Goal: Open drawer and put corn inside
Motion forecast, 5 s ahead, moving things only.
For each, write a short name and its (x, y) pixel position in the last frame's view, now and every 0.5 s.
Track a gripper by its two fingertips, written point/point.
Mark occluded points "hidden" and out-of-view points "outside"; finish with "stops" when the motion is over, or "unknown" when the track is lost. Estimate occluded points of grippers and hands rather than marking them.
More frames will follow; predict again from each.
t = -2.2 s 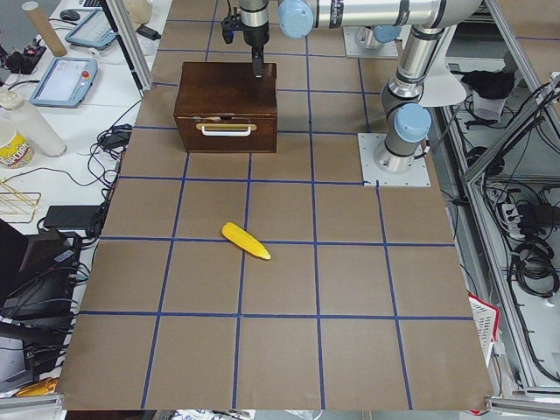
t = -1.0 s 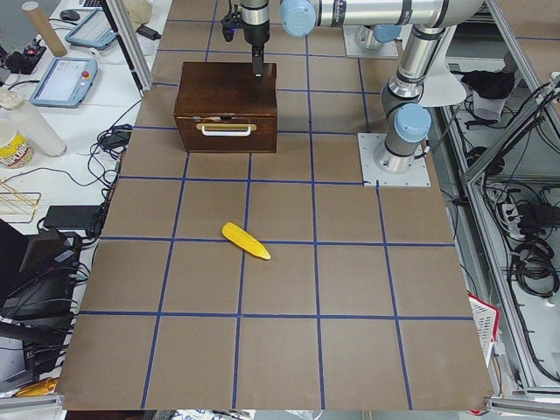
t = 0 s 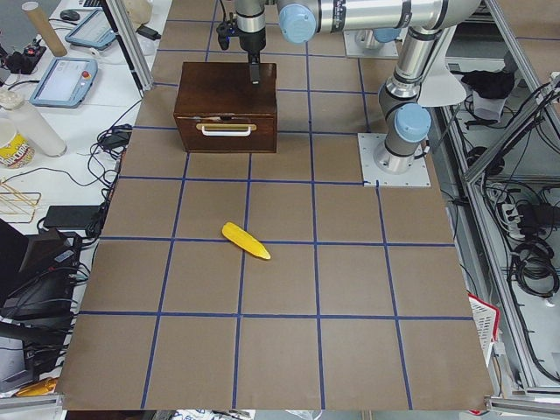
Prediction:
robot's left gripper: (257, 86)/(257, 68) (249, 107)/(249, 86) (239, 136)/(241, 114) (228, 148)/(231, 125) (223, 154)/(226, 131) (221, 155)/(224, 132) (220, 154)/(223, 131) (222, 157)/(224, 133) (222, 160)/(224, 137) (222, 165)/(225, 142) (221, 169)/(223, 146)

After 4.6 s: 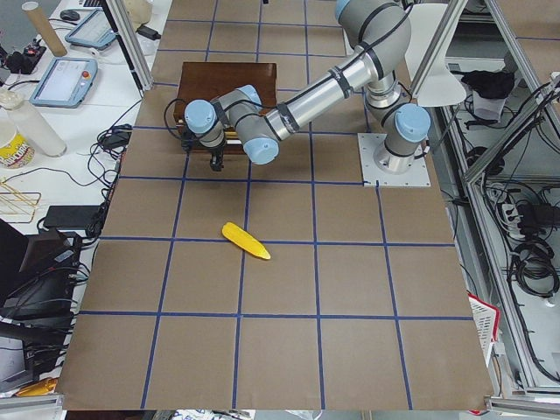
wooden drawer with white handle: (226, 128) (226, 132) (226, 134) (226, 136) (226, 139) (226, 143) stops
robot's left gripper: (222, 166)/(224, 142) (221, 171)/(224, 147) (221, 177)/(223, 153) (220, 181)/(224, 157) (219, 188)/(224, 163) (219, 193)/(224, 168) (220, 194)/(225, 169) (215, 203)/(224, 178) (217, 230)/(232, 207) (228, 240)/(245, 220) (234, 244)/(250, 224)

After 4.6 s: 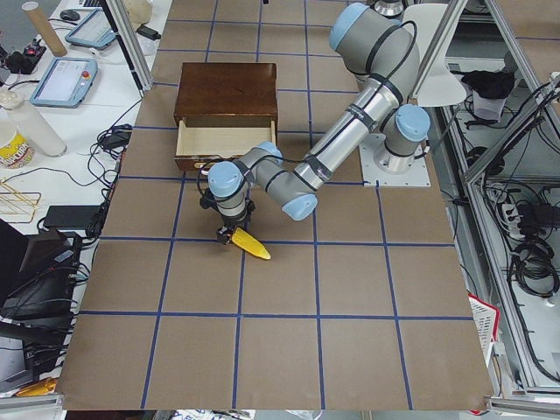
yellow corn cob: (245, 241) (244, 241) (244, 242) (236, 228) (221, 197) (217, 153) (219, 135) (221, 139) (223, 146) stops
robot's left gripper: (230, 241)/(247, 221) (235, 245)/(250, 225) (242, 247)/(251, 236) (232, 243)/(240, 234) (218, 210)/(223, 202) (214, 157)/(216, 151) (219, 137)/(218, 131) (218, 143)/(218, 136) (218, 148)/(218, 133) (217, 141)/(217, 118) (222, 111)/(224, 90)

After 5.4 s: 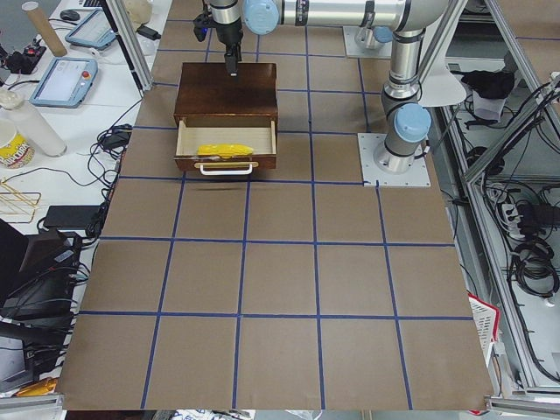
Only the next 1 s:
robot's left gripper: (236, 82)/(238, 64) (253, 80)/(255, 63) (258, 83)/(258, 65)

